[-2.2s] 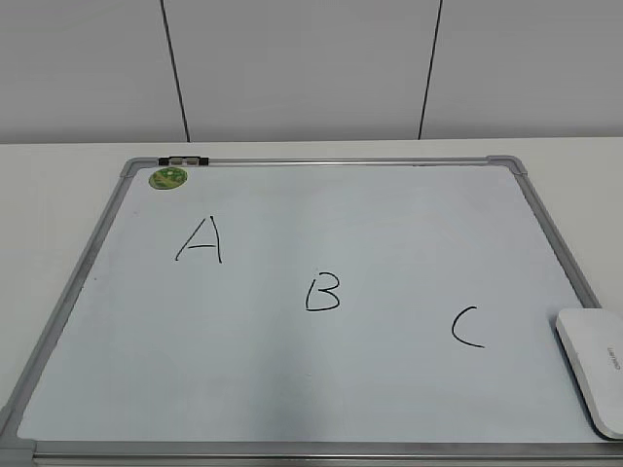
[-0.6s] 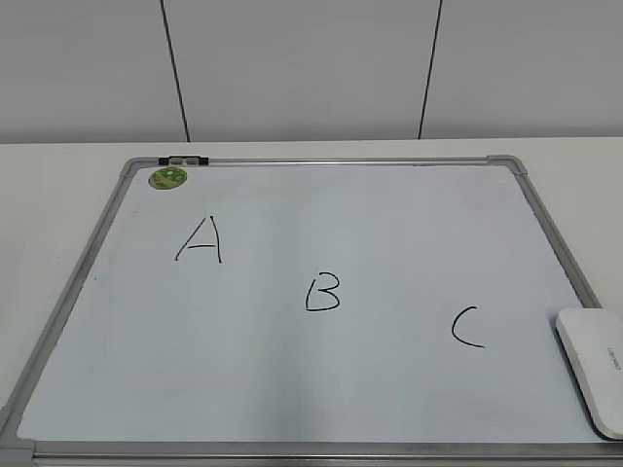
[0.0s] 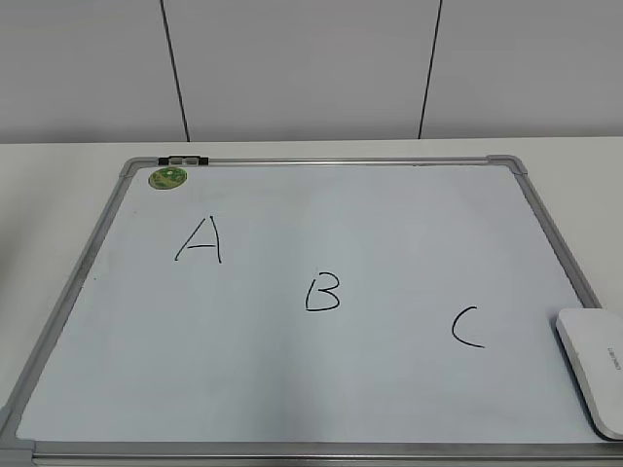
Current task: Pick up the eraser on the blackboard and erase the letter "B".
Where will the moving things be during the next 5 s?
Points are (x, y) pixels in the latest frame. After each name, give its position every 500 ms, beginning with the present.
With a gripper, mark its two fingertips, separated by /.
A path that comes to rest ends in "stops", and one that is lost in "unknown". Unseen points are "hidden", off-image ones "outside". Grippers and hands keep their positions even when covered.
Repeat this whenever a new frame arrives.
robot's left gripper: outside outside outside (20, 189)/(44, 187) (51, 205)/(72, 204) (69, 238)/(89, 236) (87, 251)/(106, 249) (97, 255)/(116, 253) stops

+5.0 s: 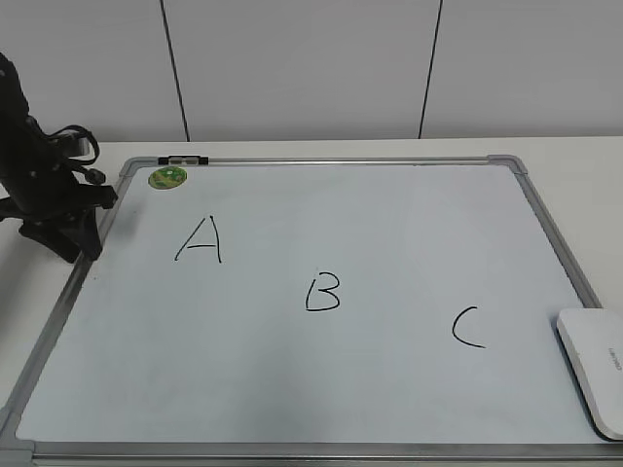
robot's right gripper: outside outside outside outside outside outside outside outside outside outside (591, 338)/outside

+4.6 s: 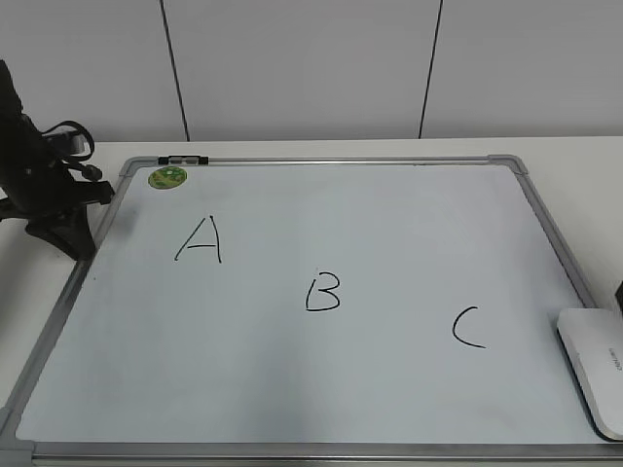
white board eraser: (602, 372) (602, 372) (602, 372) (602, 372) (602, 372) (602, 372) (602, 372) (602, 372) (575, 334) (497, 296) (399, 278)
robot's right gripper: outside (583, 342)/outside (571, 350)/outside (578, 351)/outside (573, 361)/outside (569, 370)/outside (571, 364)/outside (574, 364)/outside (565, 340)/(619, 344) (438, 277)/(482, 271) (355, 272)/(394, 264)

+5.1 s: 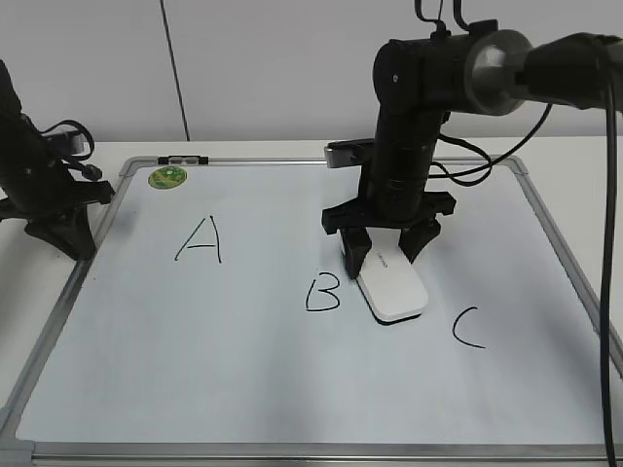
white board eraser: (384, 275) (362, 284) (308, 320) (278, 339) (346, 315) (436, 282) (526, 249) (548, 245) (547, 251) (544, 258) (543, 259)
robot's left gripper: (107, 253)/(111, 253) (107, 253)/(111, 253) (104, 254)/(108, 253) (104, 254)/(108, 253) (105, 253)/(109, 253) (106, 253)/(110, 253) (106, 253)/(111, 253) (106, 253)/(111, 253) (106, 253)/(111, 253) (106, 253)/(111, 253) (78, 212)/(121, 204)
robot's right gripper: (353, 275)/(392, 266) (340, 288)/(380, 277) (276, 328)/(317, 310) (235, 351)/(280, 333) (275, 241)/(319, 226) (446, 203)/(490, 197) (522, 217)/(566, 217) (525, 242)/(568, 240) (517, 248)/(559, 247) (507, 247)/(555, 247) (504, 196)/(557, 196)

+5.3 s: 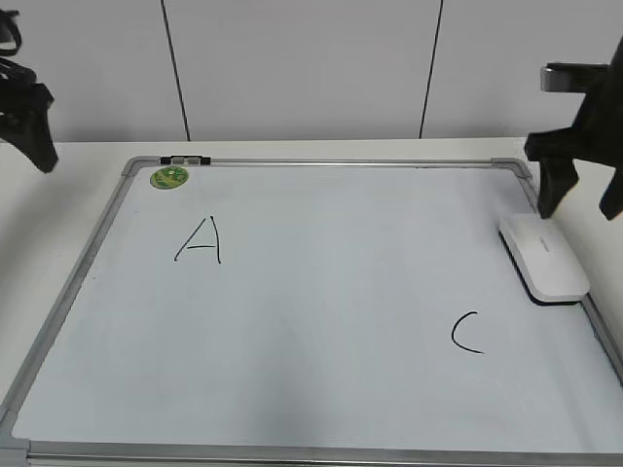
robot's left gripper: (33, 170)/(85, 167) outside outside outside stops
robot's right gripper: (539, 206)/(591, 207) (598, 233)/outside outside outside outside outside outside outside stops

